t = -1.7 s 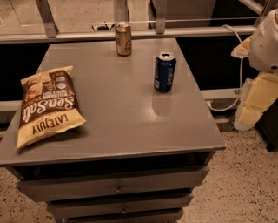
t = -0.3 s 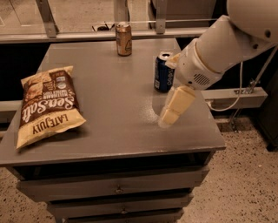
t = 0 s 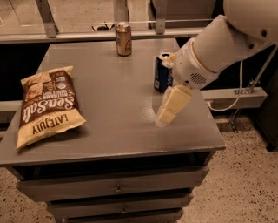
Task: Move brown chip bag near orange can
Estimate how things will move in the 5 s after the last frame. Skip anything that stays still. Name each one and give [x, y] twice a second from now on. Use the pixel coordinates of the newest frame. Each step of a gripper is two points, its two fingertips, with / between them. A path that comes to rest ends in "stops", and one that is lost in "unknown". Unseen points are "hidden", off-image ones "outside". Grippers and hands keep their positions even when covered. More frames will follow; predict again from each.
brown chip bag: [49, 105] [49, 105] [48, 105] [48, 105] [45, 106] [39, 98] [37, 94] stops
robot gripper: [159, 125]/[162, 64] [132, 117]/[139, 60] [109, 116]/[120, 64] [86, 119]/[104, 71] [70, 124]/[89, 80] [62, 117]/[72, 97] [64, 108]/[69, 100] [66, 101]/[73, 91] [59, 102]/[76, 76] [51, 111]/[73, 76] [44, 119]/[69, 76]

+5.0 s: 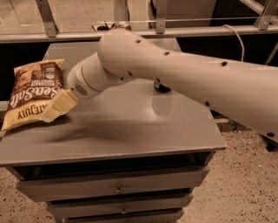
brown chip bag: [37, 94] [37, 94] [37, 91] [38, 88] [38, 88] [38, 88] [38, 88] [38, 88] [38, 88] [38, 88] [36, 85]
robot gripper: [44, 119]/[69, 76] [43, 115]/[67, 81] [55, 104]/[69, 86] [70, 89]/[74, 84] [81, 77]/[83, 74] [82, 74]/[85, 70] [70, 79]/[84, 64] [52, 90]/[79, 60] [40, 102]/[70, 66] [32, 108]/[61, 74] [35, 101]/[53, 81]

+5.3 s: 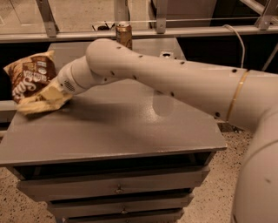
brown chip bag: [36, 82] [55, 67] [66, 52] [77, 38] [98, 24] [124, 10] [144, 4] [156, 13] [157, 23] [151, 31] [144, 40]
robot gripper: [38, 95]/[47, 86] [55, 68]/[61, 62] [64, 49]/[71, 45] [75, 35]/[82, 31] [96, 20]/[103, 16] [123, 5]/[130, 4] [142, 0]/[149, 0] [150, 7]/[157, 4] [149, 15]/[156, 11] [143, 23]/[150, 20] [136, 32]/[143, 28]

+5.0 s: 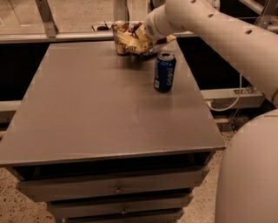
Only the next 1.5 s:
brown chip bag: [144, 40] [141, 42] [141, 48] [141, 52]
robot gripper: [136, 32]/[143, 28] [134, 37]/[143, 29] [132, 43]/[146, 27] [126, 49]/[149, 24]

